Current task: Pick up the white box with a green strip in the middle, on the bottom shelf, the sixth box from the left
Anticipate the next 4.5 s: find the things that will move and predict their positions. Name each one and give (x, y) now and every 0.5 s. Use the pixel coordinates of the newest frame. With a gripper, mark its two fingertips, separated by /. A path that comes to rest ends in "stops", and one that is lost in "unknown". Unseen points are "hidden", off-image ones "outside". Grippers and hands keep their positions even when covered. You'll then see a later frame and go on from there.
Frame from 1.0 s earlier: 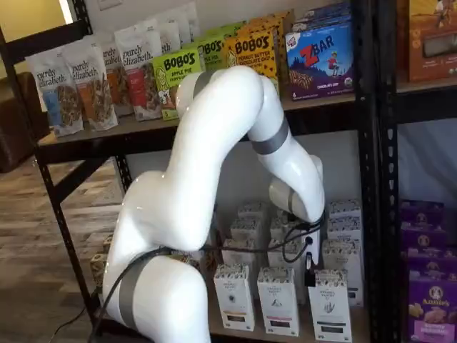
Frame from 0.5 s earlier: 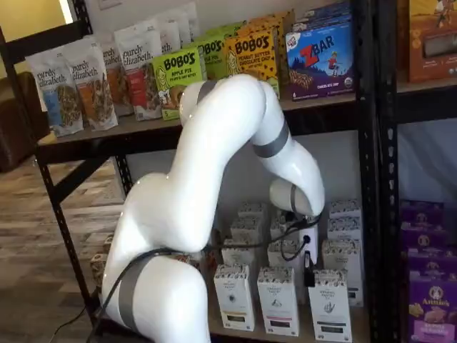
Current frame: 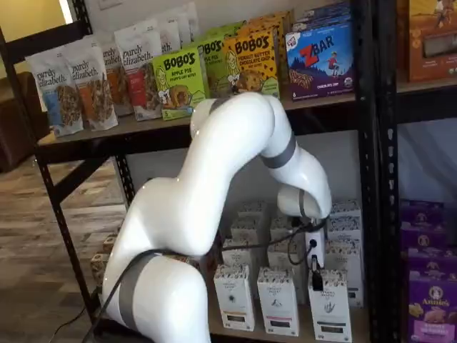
white box with green strip: (330, 306) (330, 306) (330, 306) (330, 306) (330, 306) (330, 306) (329, 306) (327, 307) (318, 308) (309, 306)
gripper: (318, 286)/(319, 264) (323, 293)/(324, 272) (322, 298)/(323, 277) (322, 298)/(323, 280) (321, 298)/(322, 280) (321, 298)/(322, 281) (322, 296)/(323, 283) (320, 297)/(320, 283) (308, 300)/(309, 286) (294, 288)/(296, 274)

